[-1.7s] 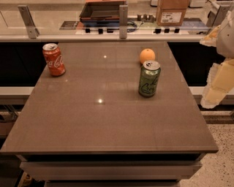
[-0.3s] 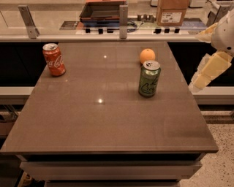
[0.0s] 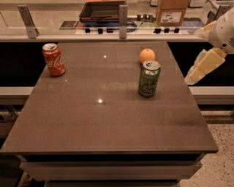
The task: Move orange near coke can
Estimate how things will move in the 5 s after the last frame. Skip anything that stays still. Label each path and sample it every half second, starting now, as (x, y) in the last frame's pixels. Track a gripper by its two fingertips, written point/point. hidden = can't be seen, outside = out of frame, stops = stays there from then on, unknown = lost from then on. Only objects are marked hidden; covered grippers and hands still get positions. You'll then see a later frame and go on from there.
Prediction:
robot gripper: (187, 82)/(195, 33) (182, 80)/(197, 37) (175, 78)/(196, 40) (170, 76)/(194, 41) (169, 74)/(194, 40) (162, 71)/(187, 40) (155, 70)/(177, 42) (152, 69)/(171, 44) (151, 68)/(166, 45) (146, 66)/(163, 44) (141, 65)/(158, 45)

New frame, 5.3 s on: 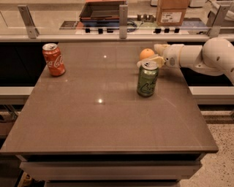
orange: (147, 57) (147, 57) (145, 57) (145, 56) (147, 53) (150, 44) (152, 38) (143, 31) (132, 26) (119, 25) (109, 28)
robot gripper: (139, 64)/(155, 47) (139, 60)/(148, 49) (139, 60)/(145, 50) (138, 59)/(145, 49) (140, 55)/(146, 46) (143, 46)/(149, 37) (144, 39)/(151, 30) (135, 33)/(142, 24) (123, 28)/(131, 19) (110, 27)/(117, 18) (99, 30)/(107, 21)

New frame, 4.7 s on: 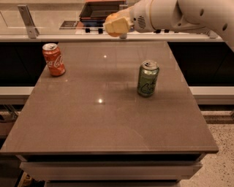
orange: (115, 25) (106, 30) (97, 35) (90, 40) (87, 46) (87, 50) (85, 54) (83, 58) (80, 61) (78, 63) (77, 65)
robot gripper: (105, 27)/(113, 18) (96, 32)/(104, 22) (87, 37)/(94, 27) (79, 42)/(87, 33) (78, 47)/(85, 38) (77, 52)/(84, 43) (76, 56)/(83, 48) (74, 60)/(81, 51) (71, 63)/(78, 55) (70, 65)/(76, 57) (68, 67)/(75, 58)

